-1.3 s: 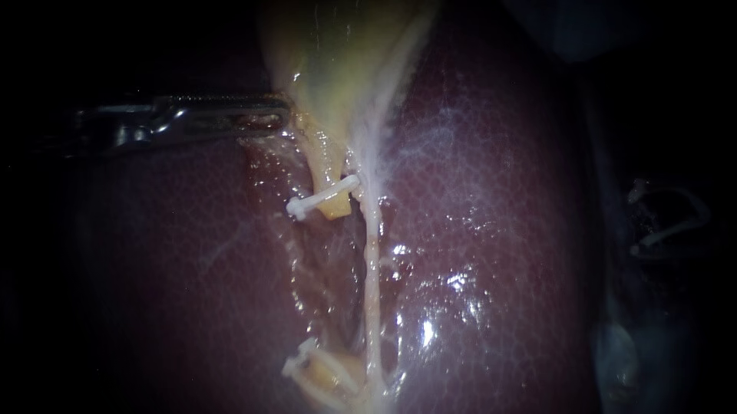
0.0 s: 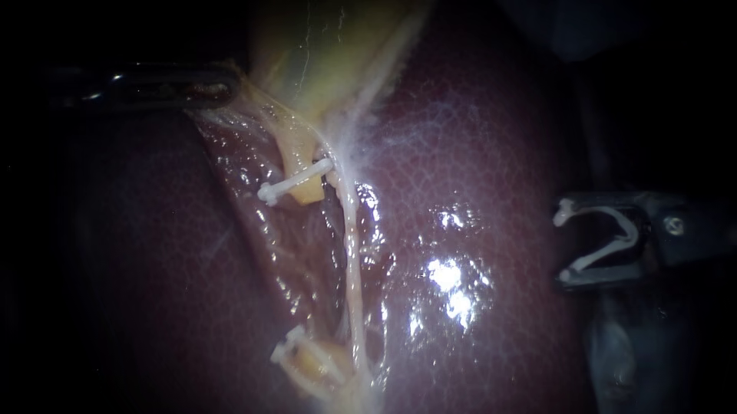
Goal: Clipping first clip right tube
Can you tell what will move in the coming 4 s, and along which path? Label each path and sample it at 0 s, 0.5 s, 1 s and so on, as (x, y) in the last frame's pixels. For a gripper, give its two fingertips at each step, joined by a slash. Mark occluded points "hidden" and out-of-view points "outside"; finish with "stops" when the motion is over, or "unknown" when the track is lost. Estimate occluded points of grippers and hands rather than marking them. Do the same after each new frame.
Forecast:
white surgical clip: (601, 244) (519, 264) (444, 290) (402, 303) (374, 313) (355, 332) (349, 351) (354, 347) (355, 344)
right gripper: (560, 204)/(560, 285) (476, 231)/(474, 309) (404, 263)/(398, 331) (370, 280)/(362, 342) (344, 291)/(337, 348) (321, 311)/(319, 373) (307, 333)/(313, 395) (305, 340)/(310, 379) (302, 345)/(305, 366)

